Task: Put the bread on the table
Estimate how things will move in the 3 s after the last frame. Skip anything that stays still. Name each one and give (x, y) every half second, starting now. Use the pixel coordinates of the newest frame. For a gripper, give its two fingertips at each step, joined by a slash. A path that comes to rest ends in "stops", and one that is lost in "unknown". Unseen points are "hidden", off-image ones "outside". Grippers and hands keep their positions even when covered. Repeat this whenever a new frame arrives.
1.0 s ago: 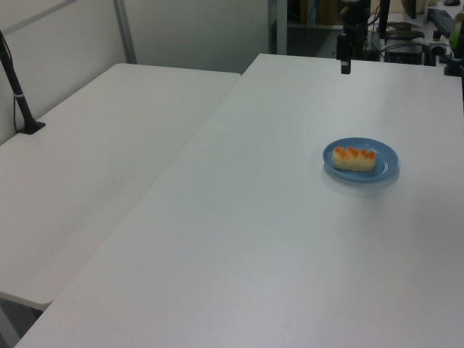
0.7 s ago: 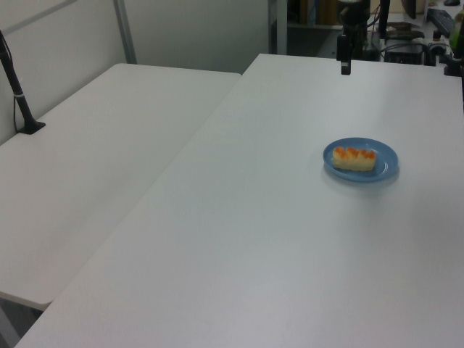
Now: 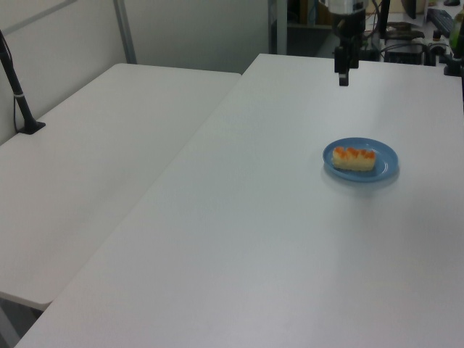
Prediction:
golden bread roll: (354, 159) (354, 159) (354, 159) (348, 138) (337, 94) (318, 107) (315, 110)
gripper: (354, 70)/(345, 86) (346, 119)/(342, 136) (359, 145)/(360, 163) (352, 139)/(352, 144) (345, 85)/(344, 91) (324, 107)/(319, 115) (338, 60)/(326, 73)

